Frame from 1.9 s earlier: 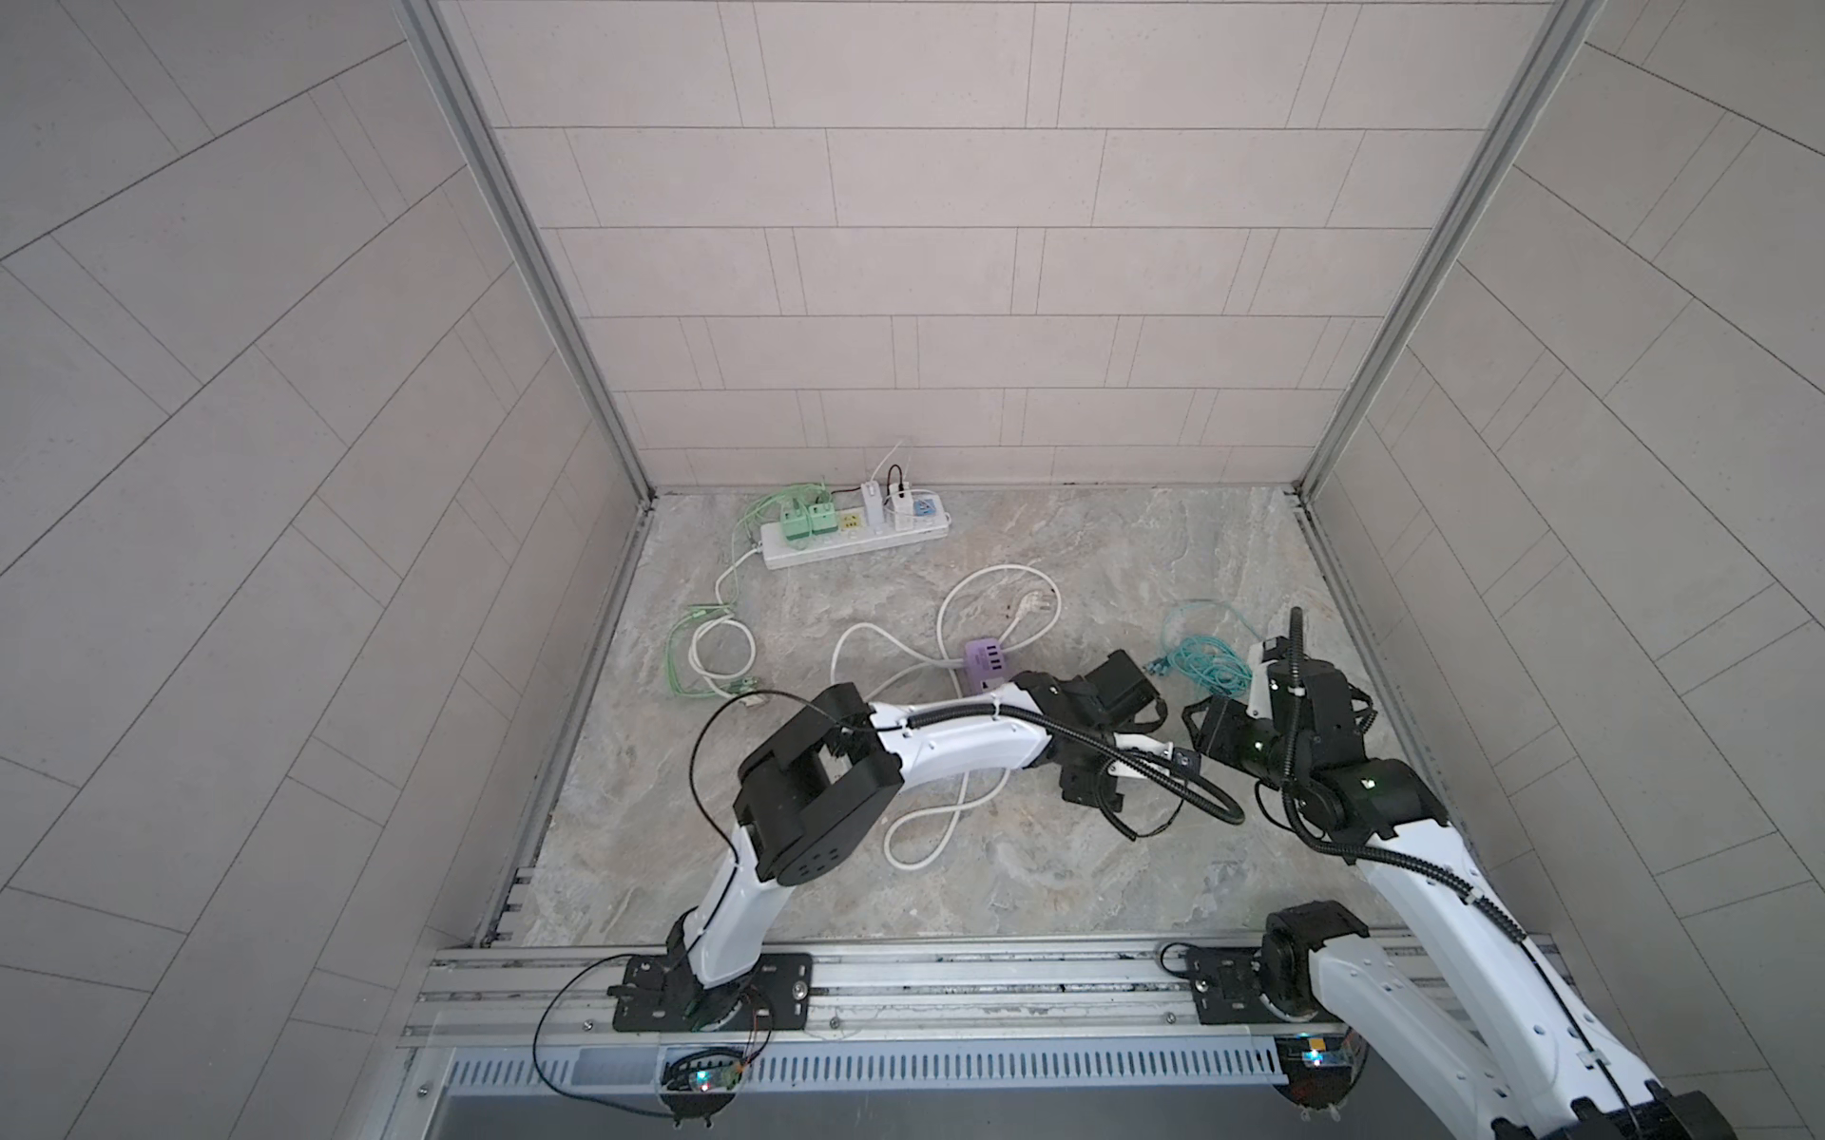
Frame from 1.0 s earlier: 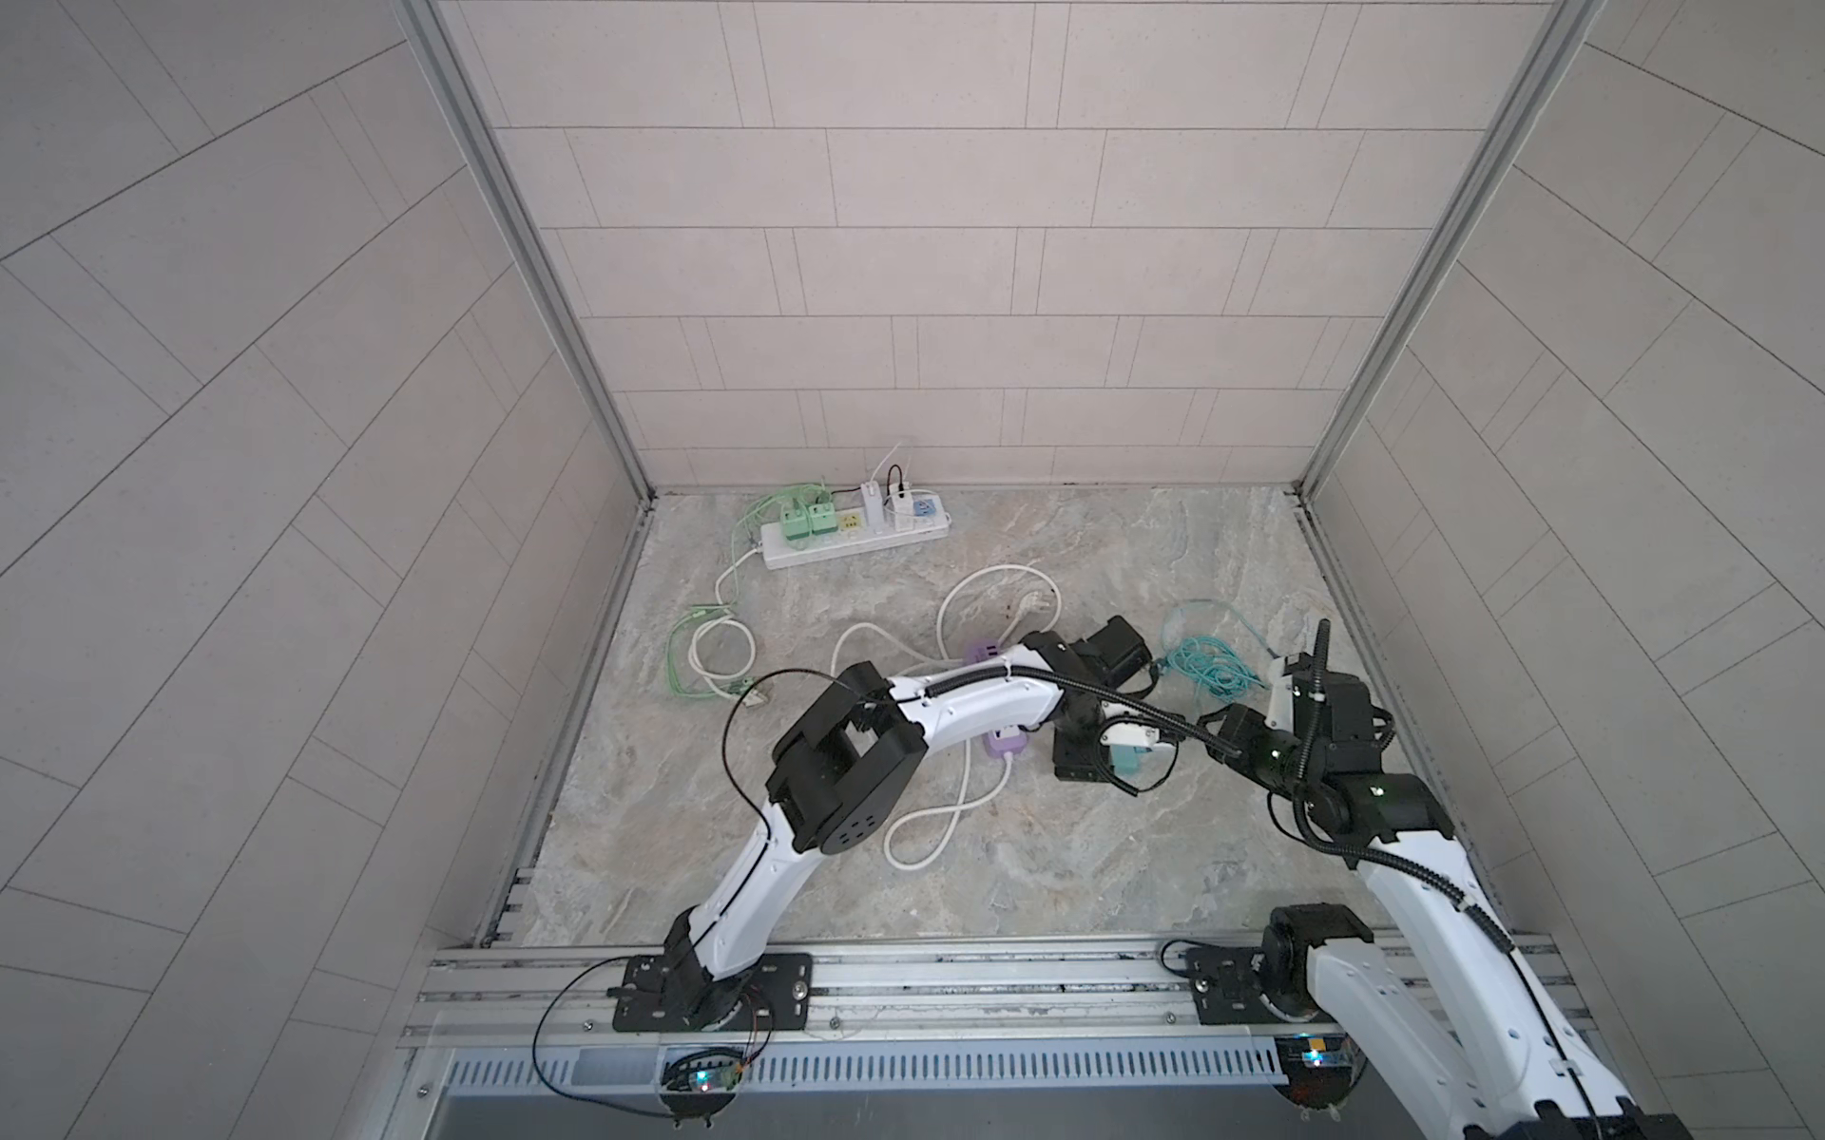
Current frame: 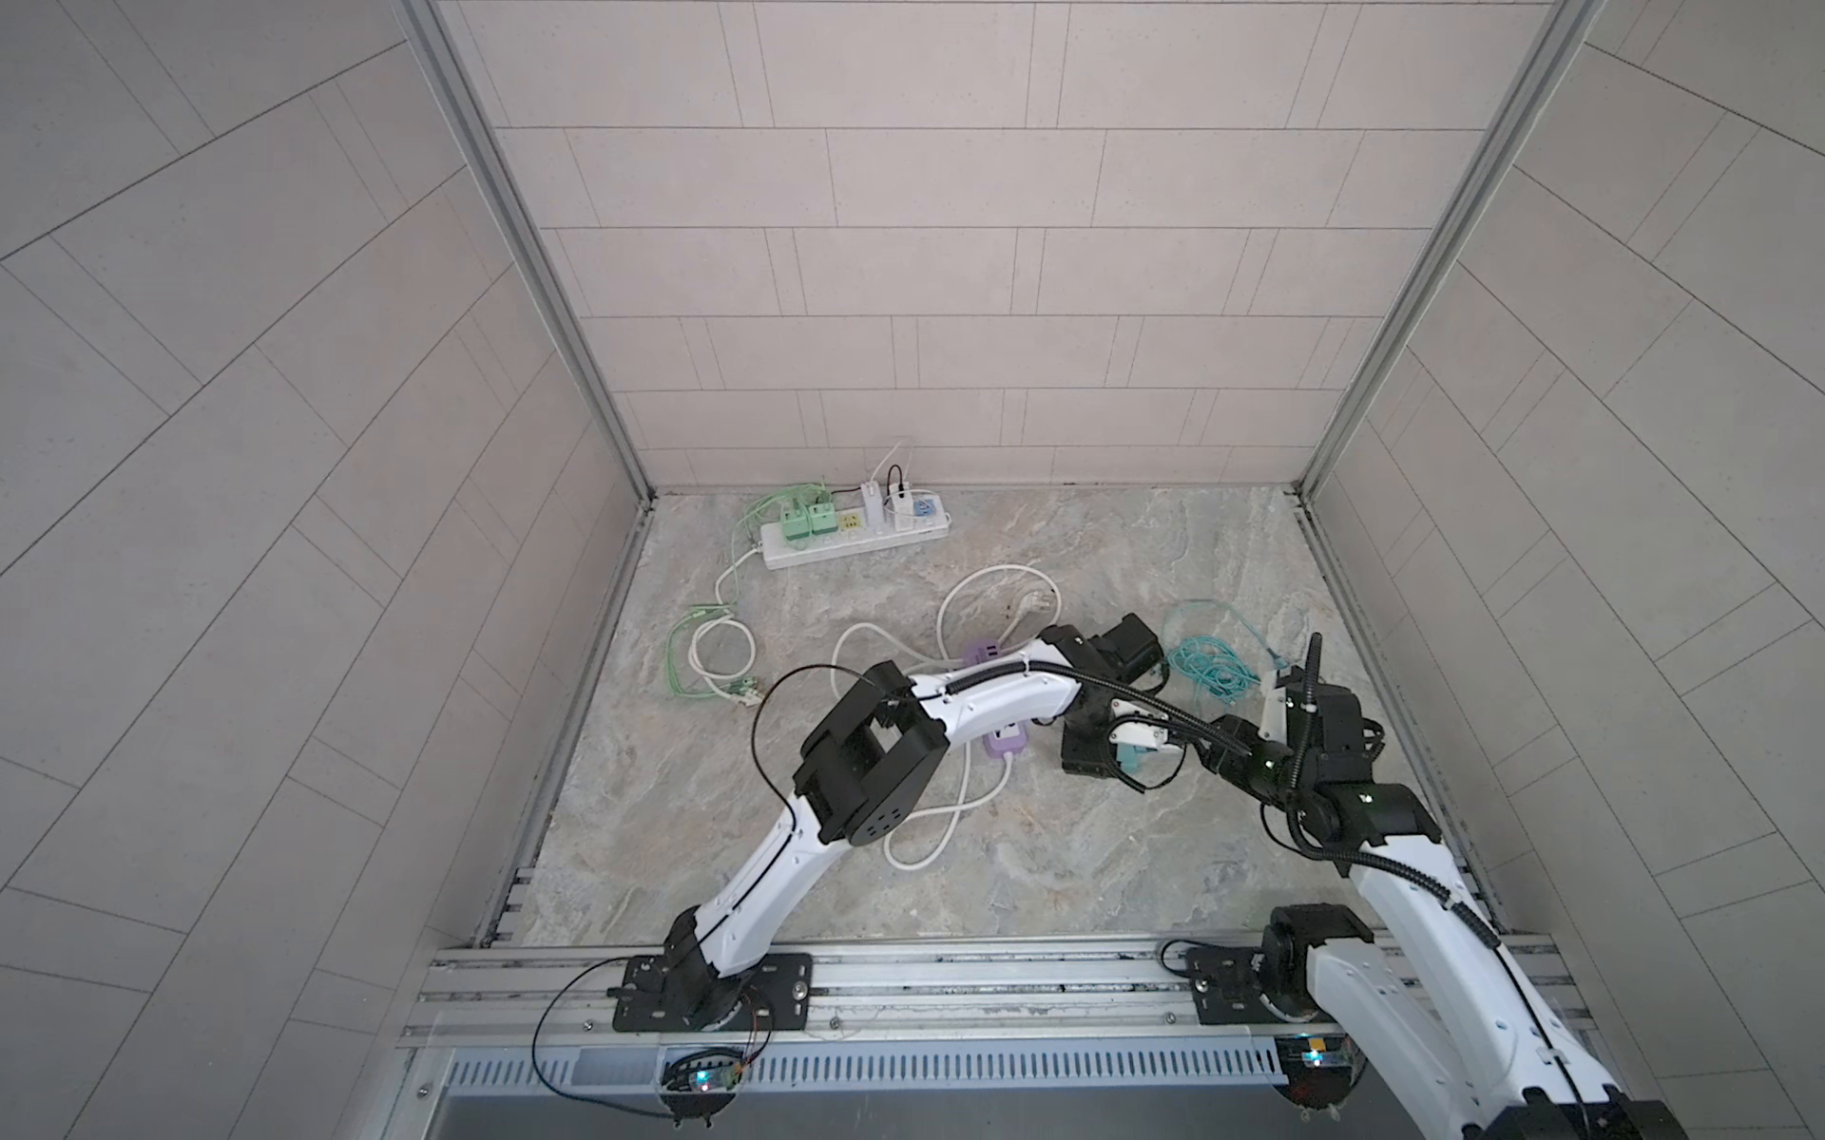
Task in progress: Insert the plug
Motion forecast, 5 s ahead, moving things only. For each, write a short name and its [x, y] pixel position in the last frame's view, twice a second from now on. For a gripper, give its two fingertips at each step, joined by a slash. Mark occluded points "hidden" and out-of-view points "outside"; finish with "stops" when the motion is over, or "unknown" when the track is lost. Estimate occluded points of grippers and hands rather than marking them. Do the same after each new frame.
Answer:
teal charger plug with cable: [1132, 755] [1152, 741] [1148, 735] [1129, 718] [1129, 715] [1123, 712] [1088, 695] [1033, 675] [1010, 665] [1001, 681] hidden
left gripper: [1118, 772]/[1123, 732] [1141, 758]/[1144, 724] [1141, 752]/[1140, 719] [1135, 735]/[1121, 704] [1135, 732]/[1121, 701] [1123, 747]/[1104, 690] [1046, 714]/[998, 665] [967, 714]/[888, 675] [934, 719]/[846, 688] stops
right gripper: [1192, 727]/[1200, 758] [1189, 738]/[1198, 769] [1170, 745]/[1181, 775] [1138, 730]/[1149, 758] [1129, 704]/[1138, 738] [1121, 698]/[1126, 732] [1083, 678]/[1089, 712] [1027, 658]/[1033, 692] [1002, 650]/[1010, 682] [992, 667]/[1001, 698] [982, 661]/[993, 692]

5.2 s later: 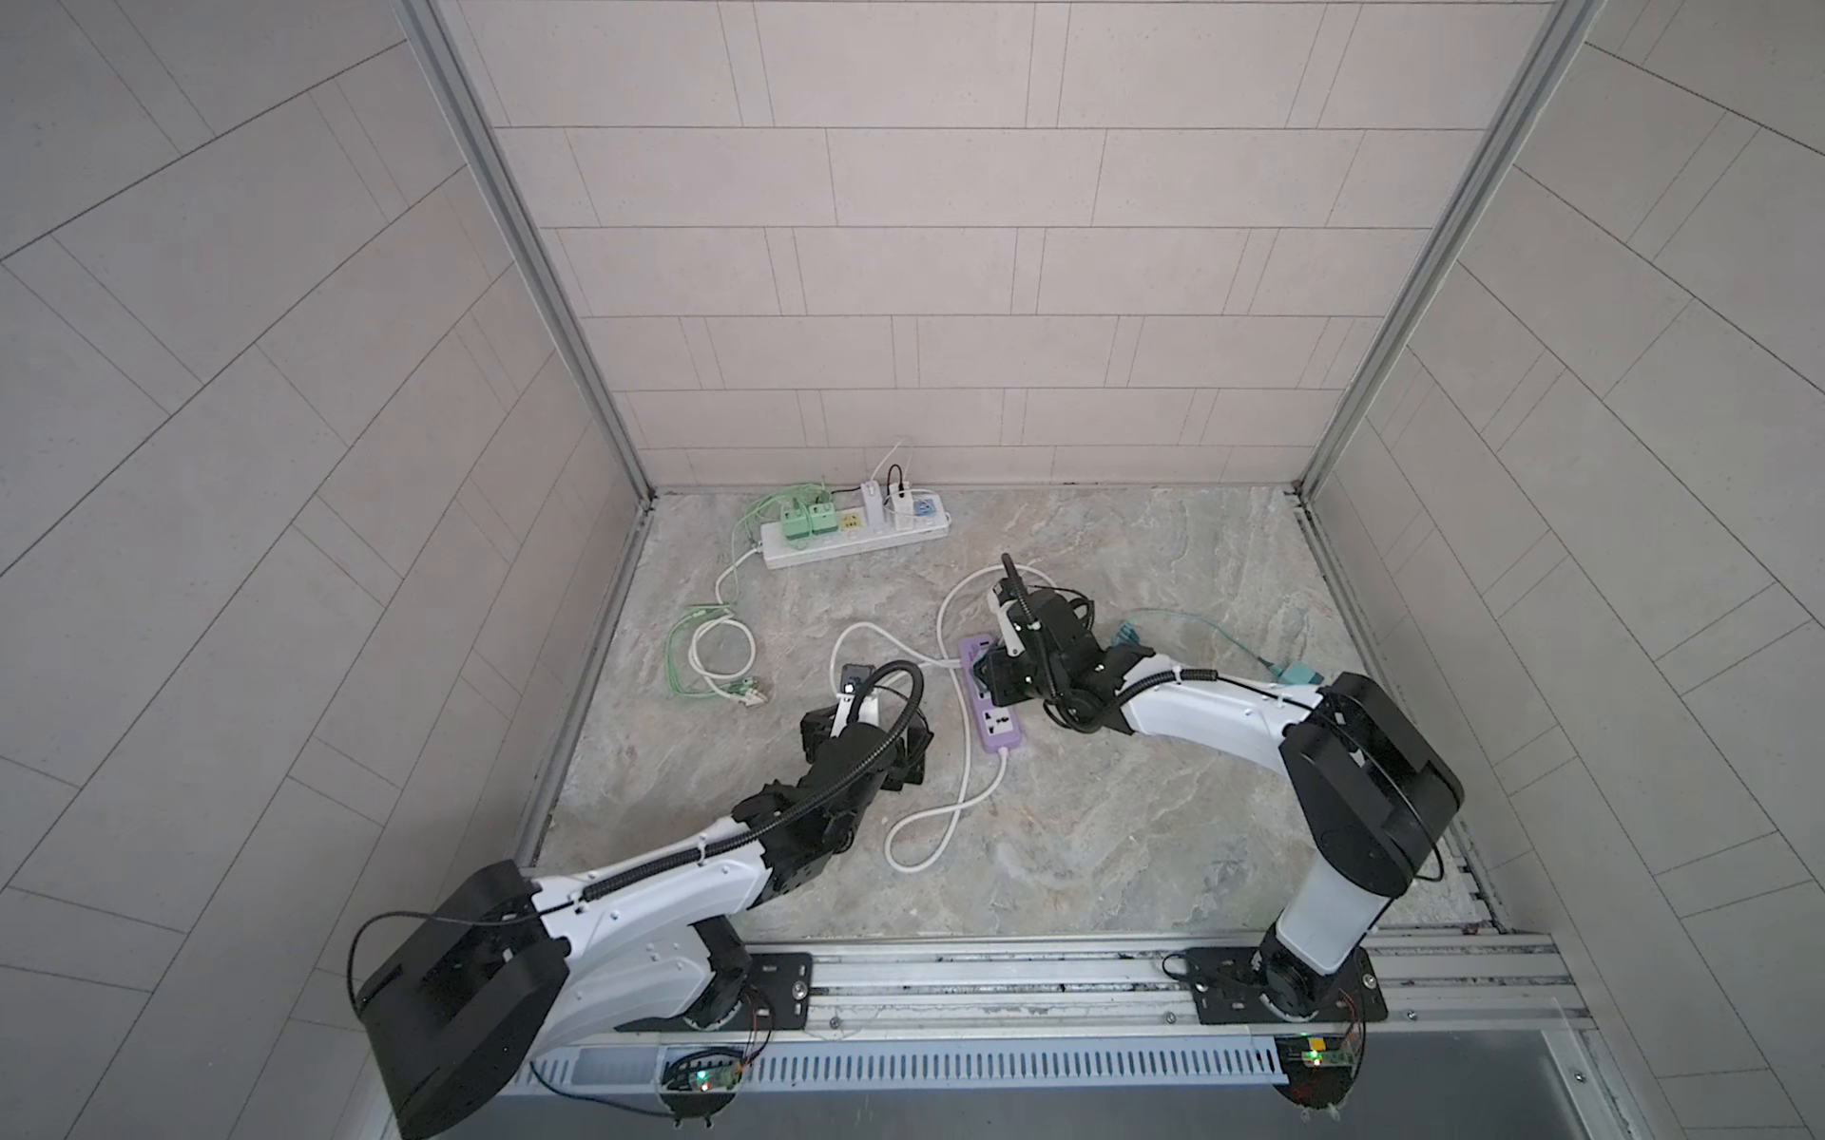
left gripper: [930, 724]/[838, 698] [924, 724]/[833, 698] [916, 717]/[821, 699] [912, 715]/[816, 701] [910, 715]/[809, 704] [909, 715]/[807, 704] [907, 712]/[807, 704] [905, 710]/[802, 706] [902, 708]/[798, 708] [899, 707]/[791, 711] [893, 709]/[781, 716]

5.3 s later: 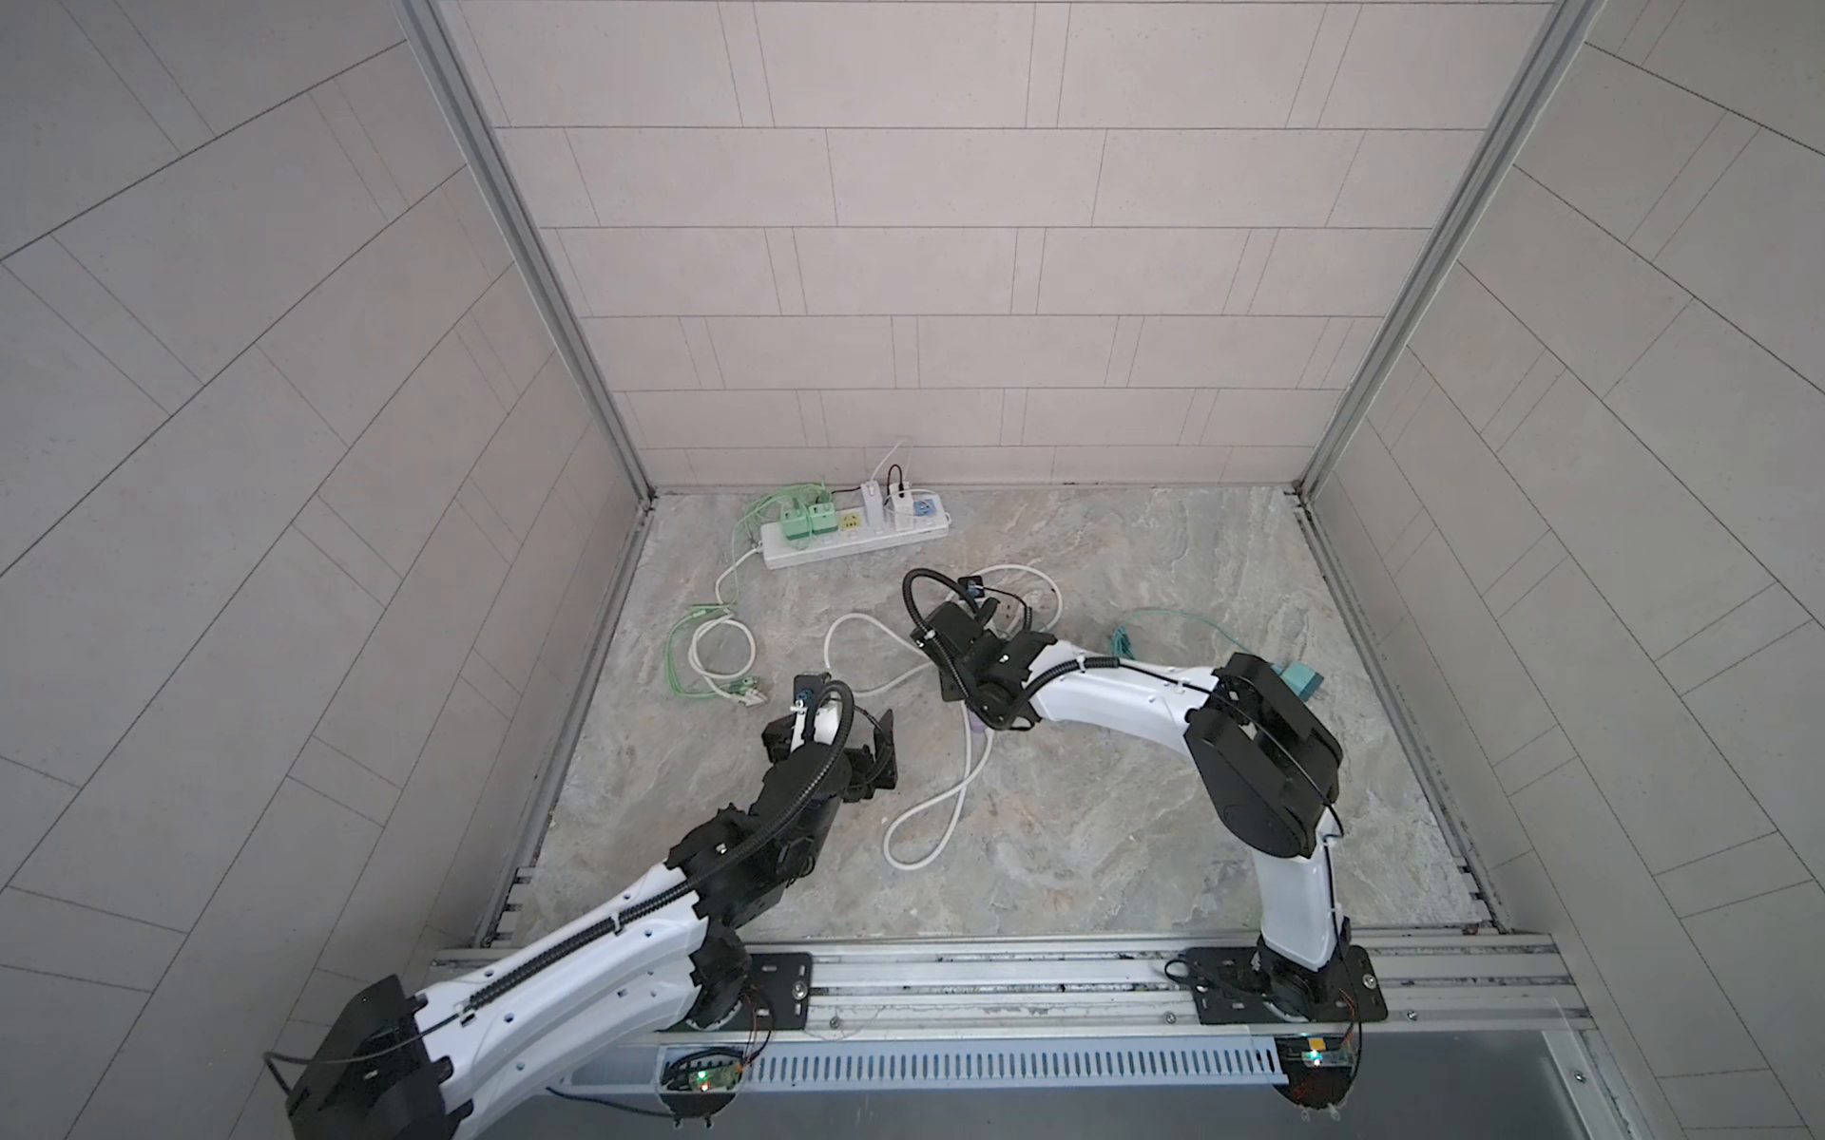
teal charger plug with cable: [1297, 678] [1297, 678] [1297, 678] hidden hidden [1292, 681] [1292, 681] [1285, 681] [1220, 715] [1167, 747] [1163, 747]
left gripper: [890, 710]/[776, 718] [888, 713]/[776, 720] [890, 718]/[782, 720] [917, 730]/[813, 717] [963, 745]/[862, 716] [975, 735]/[875, 699] [994, 732]/[896, 693] [998, 730]/[899, 690] [1001, 730]/[907, 687] [1009, 746]/[923, 700] [1095, 792]/[1014, 728]
right gripper: [944, 661]/[975, 673] [959, 654]/[991, 665] [977, 659]/[1006, 678] [1053, 665]/[1074, 693] [1176, 662]/[1190, 693] [1266, 651]/[1287, 684] [1289, 652]/[1314, 689] [1279, 653]/[1308, 689] [1223, 693]/[1246, 727] [1162, 722]/[1190, 756] [1174, 708]/[1197, 742]

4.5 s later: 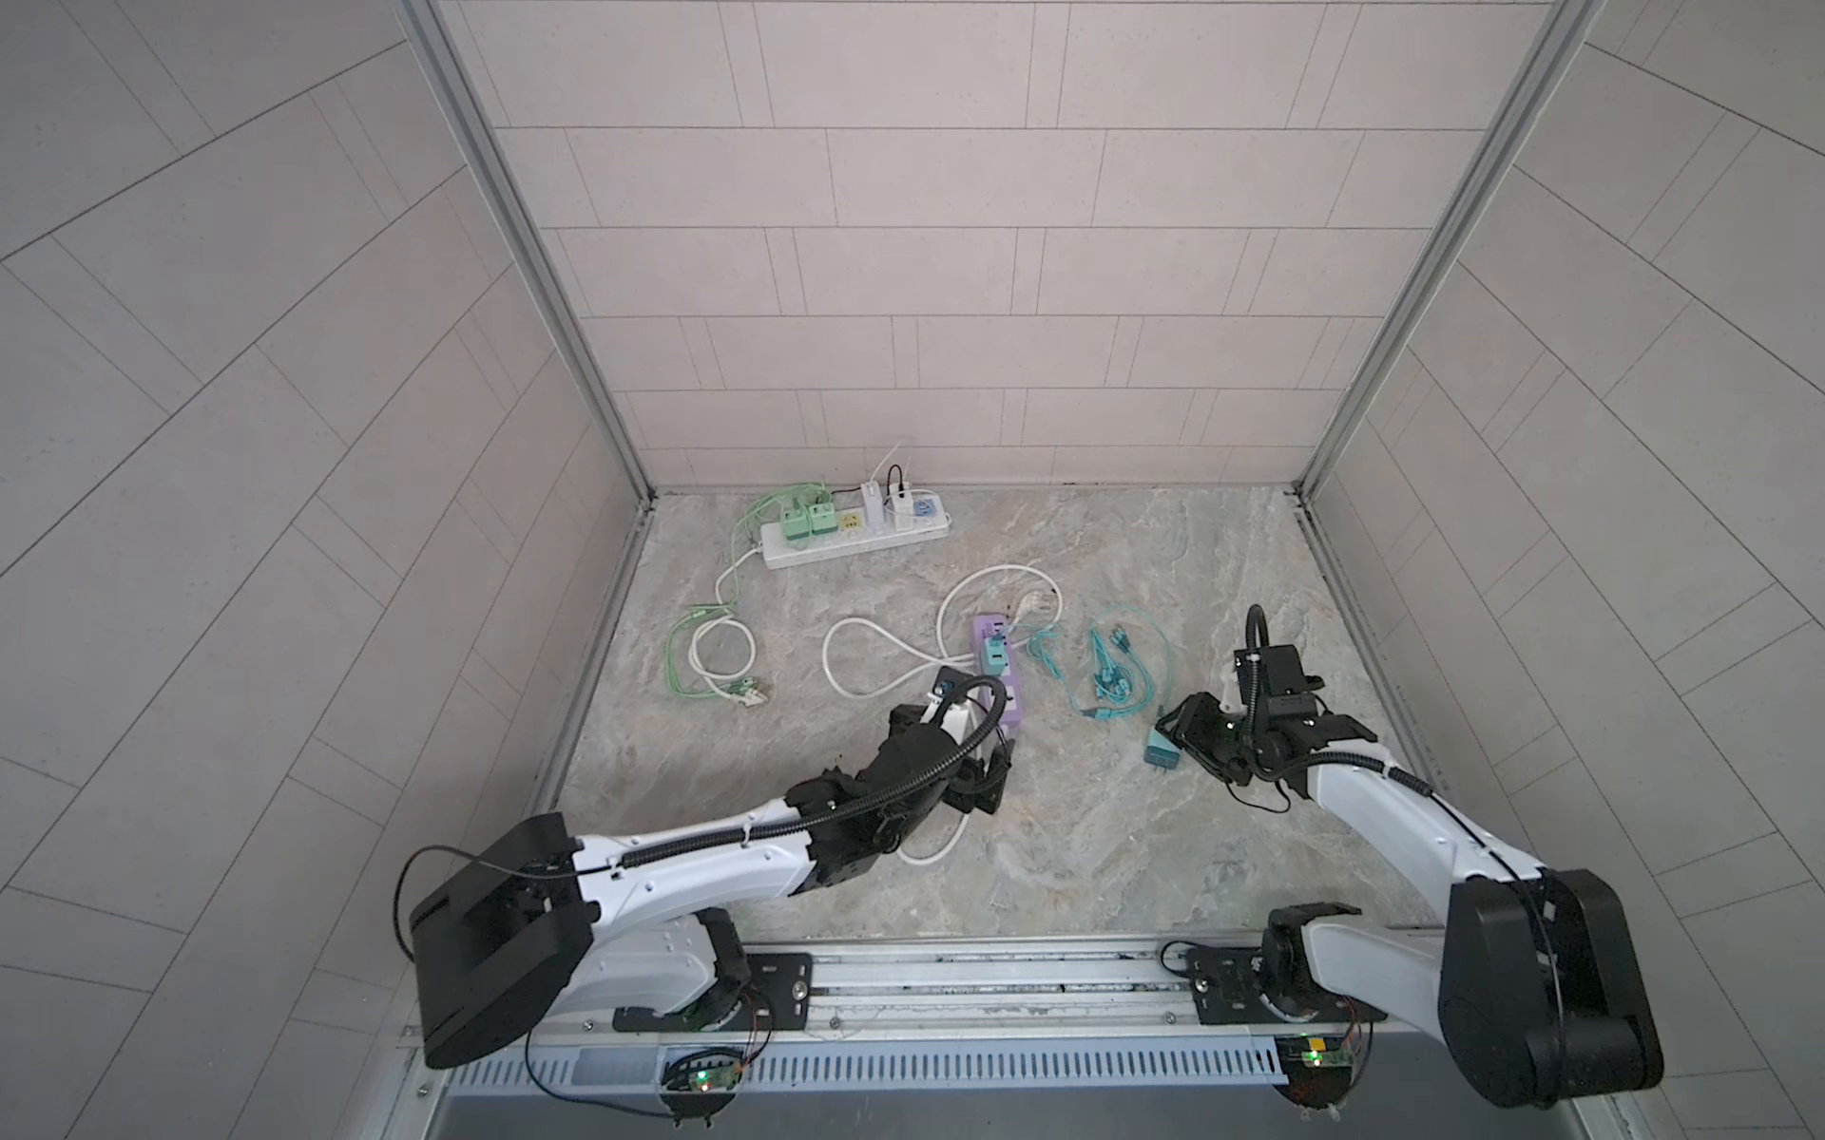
left gripper: [1009, 747]/[924, 701] [1101, 795]/[1021, 730] [1178, 799]/[1104, 734] [1200, 780]/[1134, 730] [1184, 769]/[1143, 734] [1165, 777]/[1136, 745] [1154, 777]/[1126, 746] [1145, 775]/[1117, 743] [1142, 770]/[1113, 737] [1146, 763]/[1115, 718] [1143, 770]/[1096, 702]
right gripper: [1158, 724]/[1186, 758] [1175, 707]/[1198, 741] [1211, 703]/[1236, 735] [1223, 701]/[1249, 734] [1221, 705]/[1247, 741] [1206, 719]/[1230, 755] [1175, 723]/[1191, 759] [1150, 717]/[1162, 758] stops

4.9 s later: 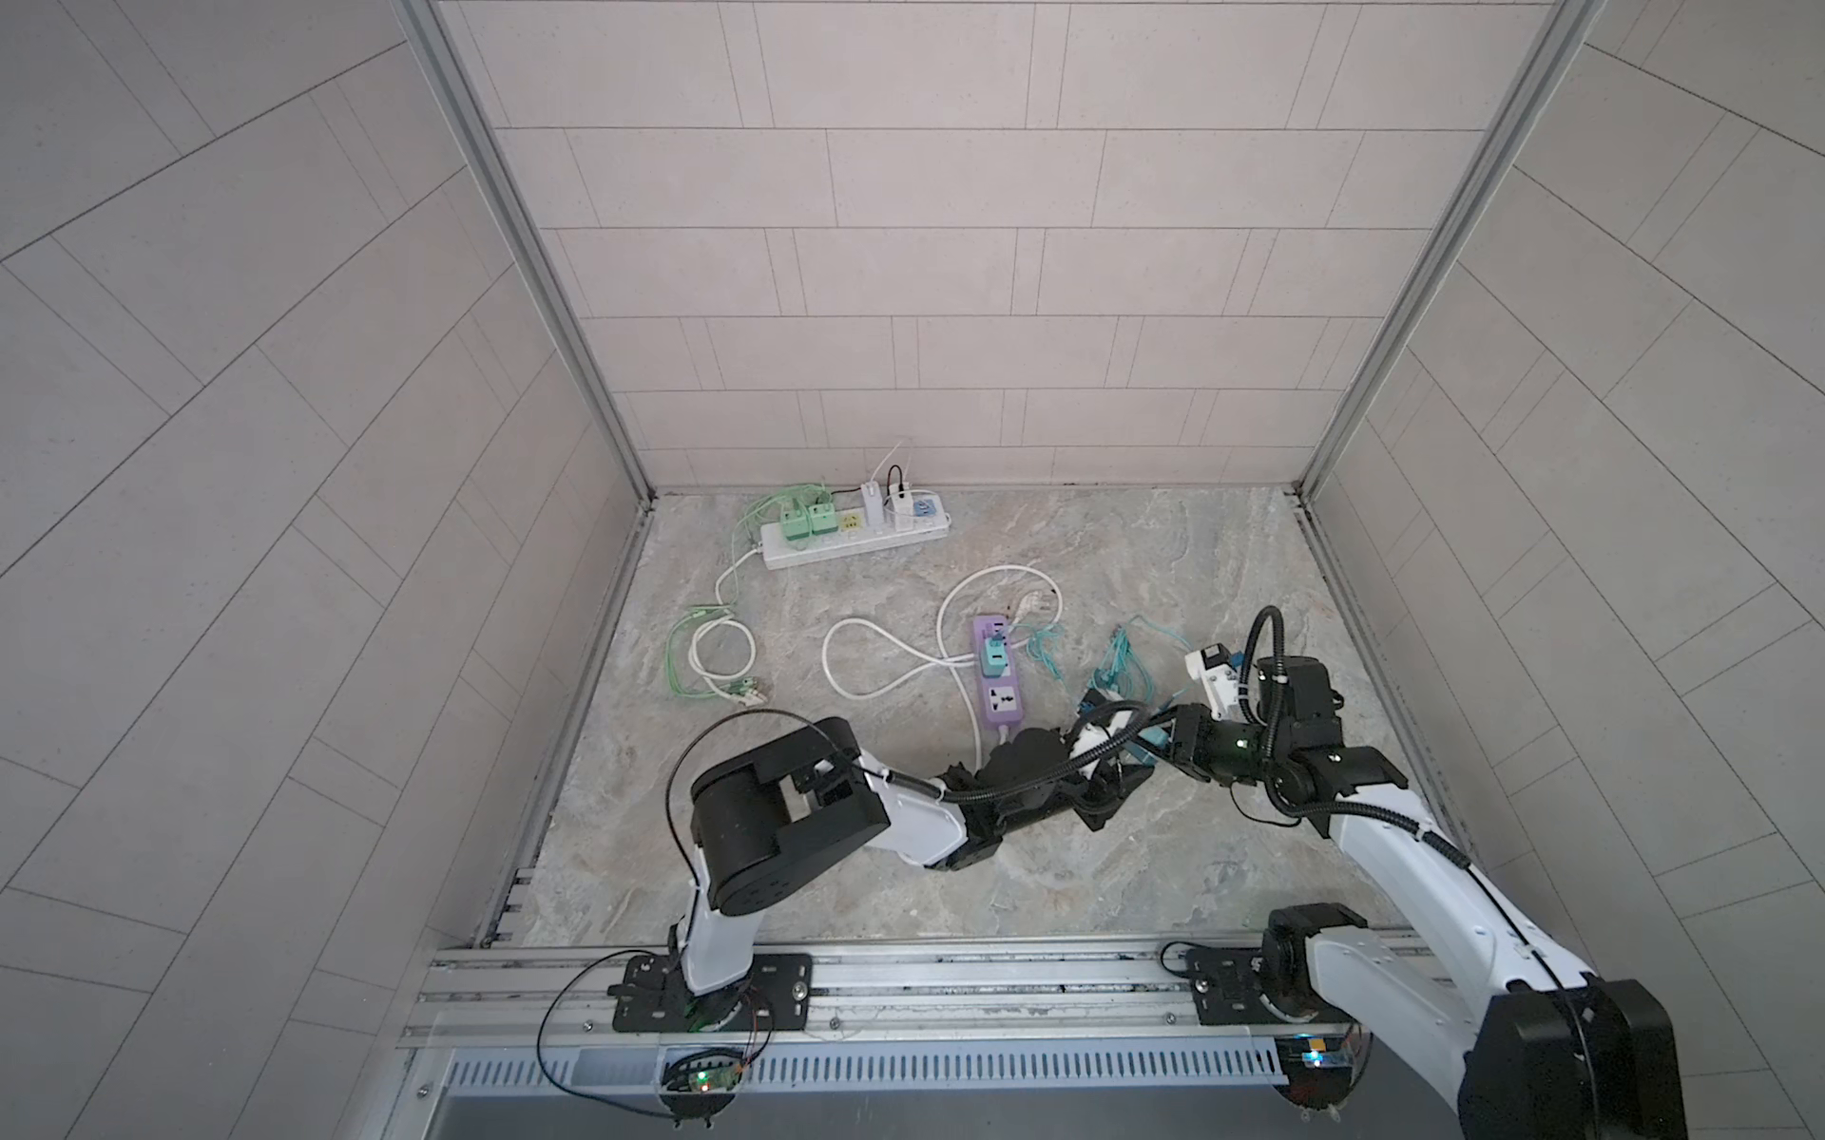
teal charger plug with cable: [1144, 741] [1130, 737] [1110, 726] [1090, 715] [1049, 707] hidden hidden hidden hidden [995, 691] [995, 686]
left gripper: [1146, 769]/[1101, 704] [1119, 765]/[1062, 693] [1086, 747]/[1017, 688] [1053, 729]/[971, 683] [962, 724]/[864, 698] [889, 733]/[775, 742] [878, 747]/[761, 755] [873, 747]/[756, 759] [867, 747]/[748, 762] [839, 740]/[721, 764] [775, 711]/[673, 753]
right gripper: [1144, 724]/[1152, 758] [1130, 720]/[1138, 754] [1110, 710]/[1118, 744] [1090, 700]/[1099, 734] [1043, 693]/[1056, 726] [994, 701]/[1023, 718] [981, 696]/[1012, 710] [977, 699]/[1011, 710] [974, 700]/[1010, 708] [968, 694]/[1014, 702] [968, 689]/[1026, 695]

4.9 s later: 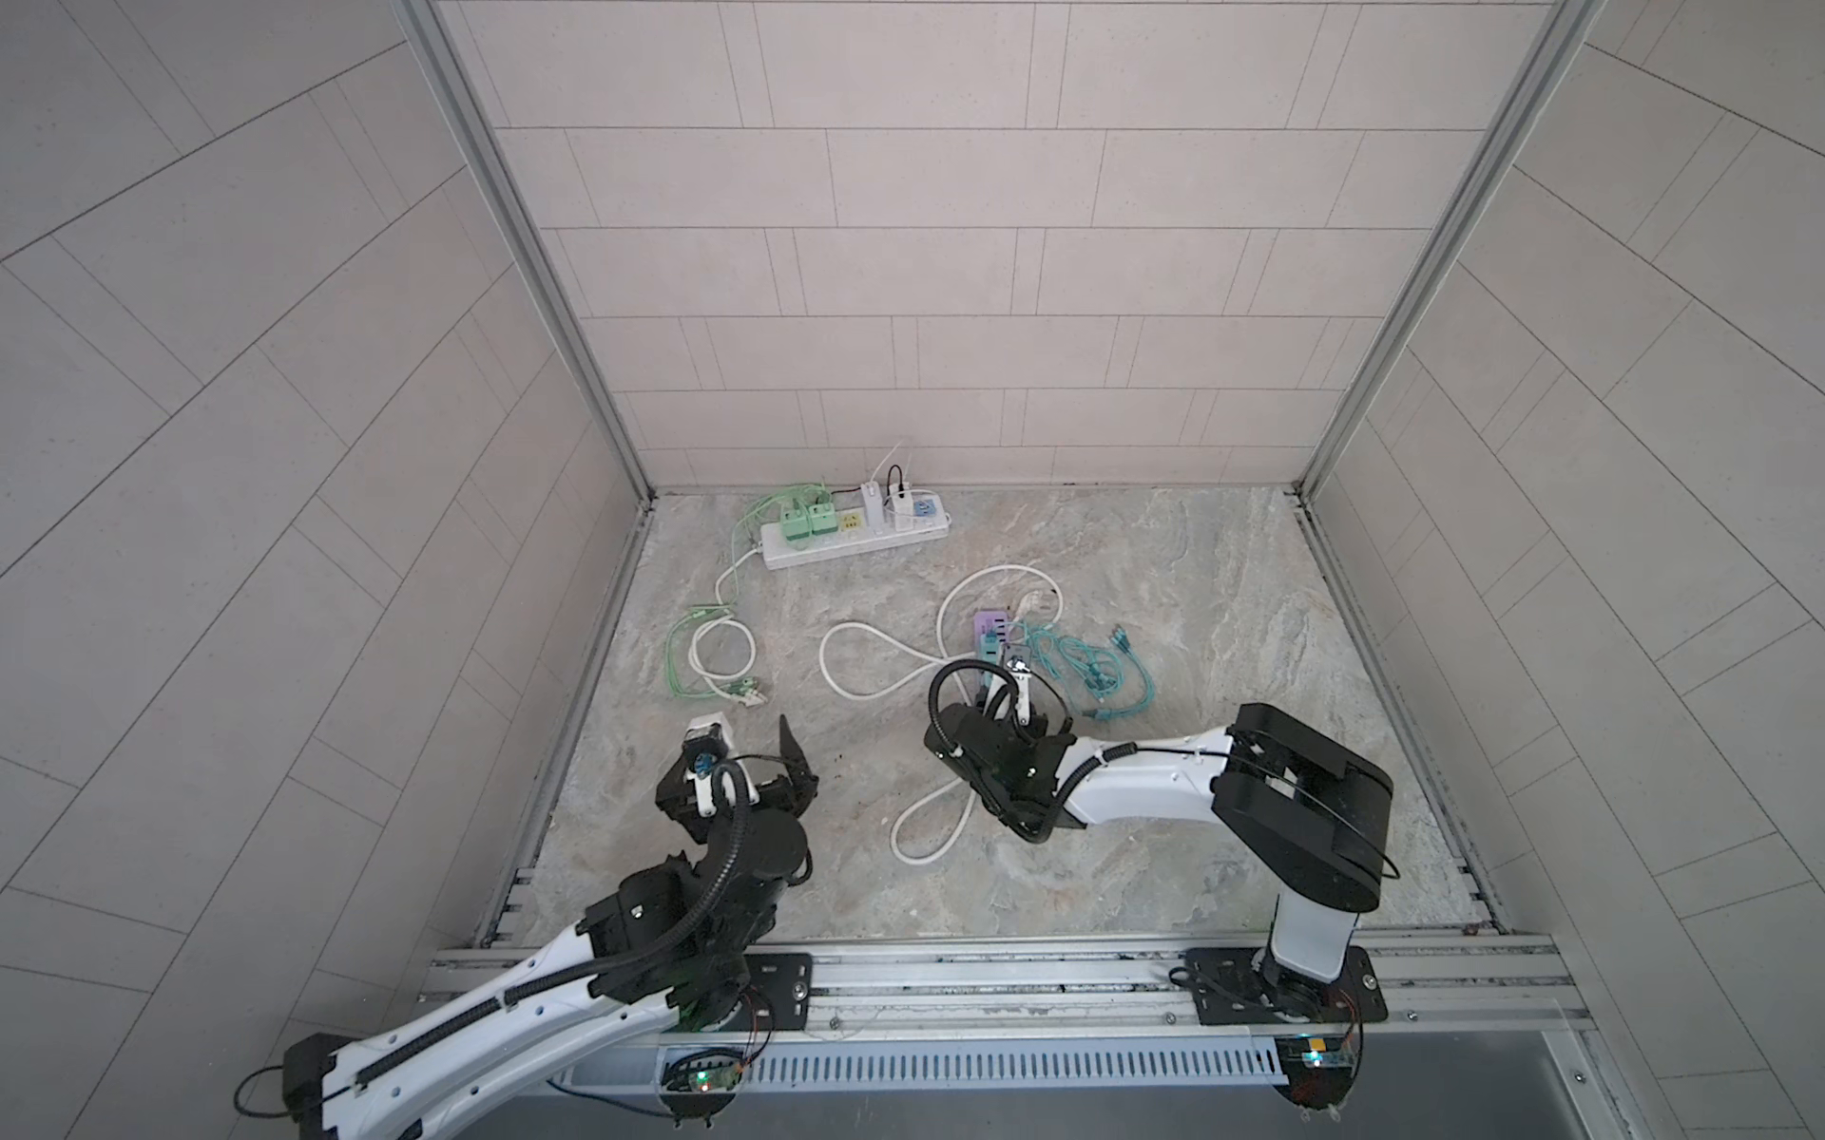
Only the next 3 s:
left gripper: [784, 712]/[679, 758] [750, 705]/[656, 740] [741, 695]/[652, 720] [775, 678]/[681, 690] [796, 667]/[699, 673] stops
right gripper: [964, 690]/[1018, 698] [978, 686]/[1048, 686] [1030, 679]/[1113, 679] [1162, 662]/[1251, 682] [1226, 656]/[1319, 679] [1194, 650]/[1284, 660] [1181, 633]/[1269, 641]

